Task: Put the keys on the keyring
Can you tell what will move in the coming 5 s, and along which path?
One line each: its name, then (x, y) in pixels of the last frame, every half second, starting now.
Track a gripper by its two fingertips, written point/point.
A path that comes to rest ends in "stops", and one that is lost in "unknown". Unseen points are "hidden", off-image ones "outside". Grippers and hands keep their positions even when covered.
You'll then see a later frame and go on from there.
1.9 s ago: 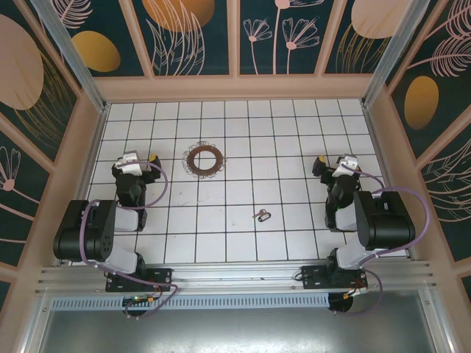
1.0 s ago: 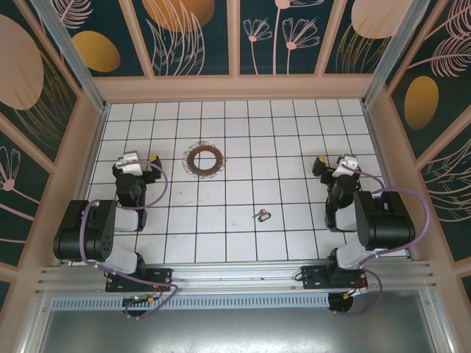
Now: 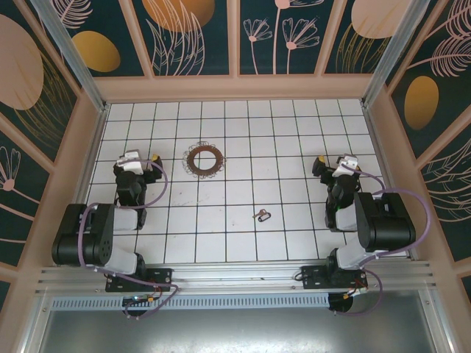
metal disc with keyrings: (205, 160) (205, 160) (205, 160) (205, 169) (205, 178) (205, 187) (206, 196) stops
robot's left gripper: (127, 159)/(153, 156) (141, 139)/(166, 135) (197, 147)/(217, 146) (207, 160)/(225, 159) (207, 169)/(225, 168) (213, 192)/(231, 193) (210, 187)/(228, 188) (207, 186)/(214, 186) (213, 186)/(221, 186) (218, 184)/(224, 184) (218, 188)/(223, 188)
robot's right gripper: (324, 157)/(349, 163) (309, 137)/(333, 141) (275, 158)/(296, 160) (271, 157)/(290, 158) (271, 156)/(290, 157) (272, 157)/(287, 157) (248, 167)/(258, 163) (239, 178)/(247, 174) (243, 185)/(253, 179) (244, 188)/(257, 181) (246, 185)/(259, 177)

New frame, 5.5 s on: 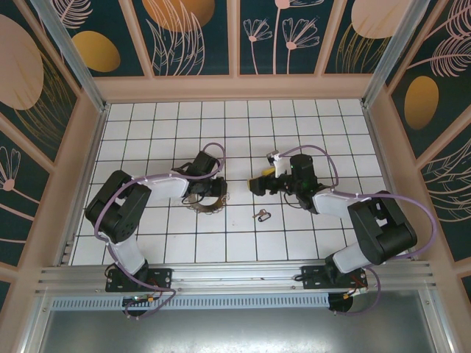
metal disc with keyrings: (208, 196) (209, 194) (210, 192) (217, 192) (227, 196) (227, 197) (227, 199) (230, 198) (237, 194) (239, 193) (234, 196)
robot's left gripper: (221, 190)/(224, 190) (223, 189)/(224, 189) (224, 186)/(224, 186) (222, 178)/(222, 178) (226, 179)/(226, 179) (229, 178)/(229, 178) (229, 178)/(229, 178) stops
robot's right gripper: (248, 181)/(262, 173) (253, 180)/(266, 173) (257, 177)/(271, 169) (260, 178)/(266, 168) (249, 183)/(250, 174) (241, 184)/(241, 179) (240, 186)/(240, 182) (250, 175)/(250, 172) (243, 180)/(244, 175) (239, 184)/(239, 179) (237, 184)/(237, 179)

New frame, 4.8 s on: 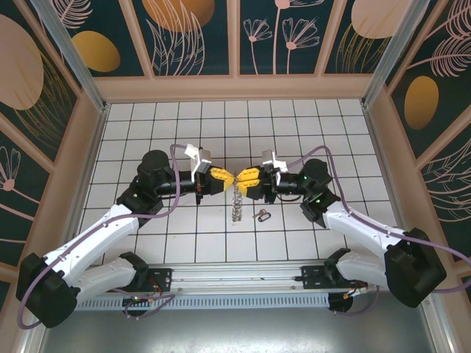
metal disc with keyrings: (237, 196) (232, 197) (230, 195) (229, 192) (228, 189) (226, 191) (224, 196) (233, 192) (235, 197) (233, 201) (232, 199)
robot's left gripper: (233, 178)/(233, 178) (233, 178)/(233, 178) (225, 169)/(229, 177) (219, 169)/(223, 177) (220, 172)/(223, 178) (223, 179)/(223, 179) (226, 180)/(226, 180) (229, 181)/(229, 181) stops
robot's right gripper: (237, 185)/(237, 179) (236, 181)/(236, 181) (230, 171)/(230, 171) (226, 178)/(226, 178) (226, 180)/(226, 179) (227, 179)/(227, 179) (233, 186)/(235, 177) (235, 187)/(236, 178) (234, 185)/(235, 178) stops

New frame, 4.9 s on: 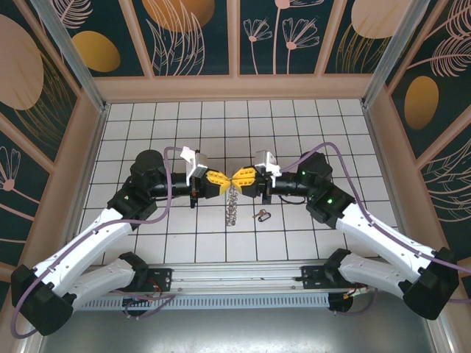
robot's left gripper: (230, 182)/(230, 182) (230, 183)/(230, 183) (228, 176)/(229, 178) (228, 176)/(229, 179) (229, 179)/(229, 180) (231, 183)/(231, 183) (231, 184)/(231, 184) (231, 184)/(231, 184) (231, 184)/(231, 184) (231, 183)/(231, 183) (225, 173)/(227, 179)
robot's right gripper: (233, 182)/(234, 178) (232, 183)/(232, 181) (232, 176)/(232, 175) (230, 176)/(230, 176) (231, 178)/(231, 177) (240, 191)/(241, 182) (241, 187)/(242, 180) (238, 184)/(238, 178) (234, 184)/(234, 178) (233, 183)/(233, 182) (231, 178)/(231, 178)

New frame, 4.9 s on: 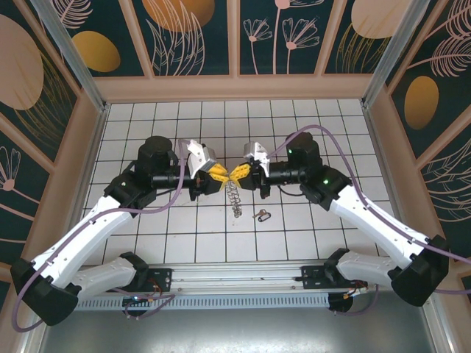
metal disc with keyrings: (233, 193) (227, 198) (225, 193) (230, 201) (233, 204) (220, 202) (219, 203) (218, 205) stops
robot's left gripper: (227, 173)/(228, 179) (224, 175)/(226, 181) (225, 182)/(225, 182) (226, 185)/(226, 185) (226, 186)/(226, 186) (218, 189)/(218, 189) (212, 193)/(212, 193) stops
robot's right gripper: (231, 178)/(231, 178) (230, 183)/(230, 182) (230, 182)/(230, 182) (236, 186)/(237, 179) (238, 187)/(242, 177) (256, 193)/(269, 186) (261, 209)/(274, 206) (263, 218)/(275, 216) (267, 216)/(274, 215) (254, 216)/(262, 214) (256, 208)/(265, 206)

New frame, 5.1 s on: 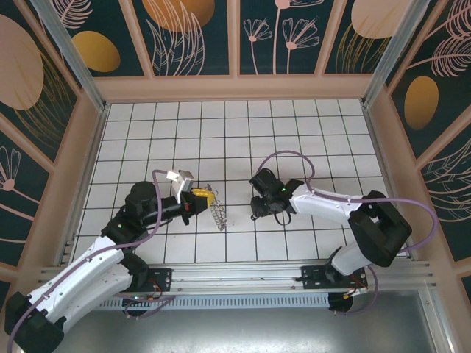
key with black tag: (258, 214) (258, 214) (258, 214) (258, 214) (257, 214) hidden (260, 215) (259, 215) (258, 215) (250, 213) (242, 212)
robot's right gripper: (257, 208)/(266, 206) (257, 206)/(268, 203) (251, 208)/(261, 205) (252, 209)/(262, 205) (254, 212)/(264, 209) (256, 215)/(265, 213) (262, 214)/(268, 213) (265, 214)/(266, 213) (264, 210)/(264, 210) (248, 203)/(248, 203) (239, 207)/(240, 206)

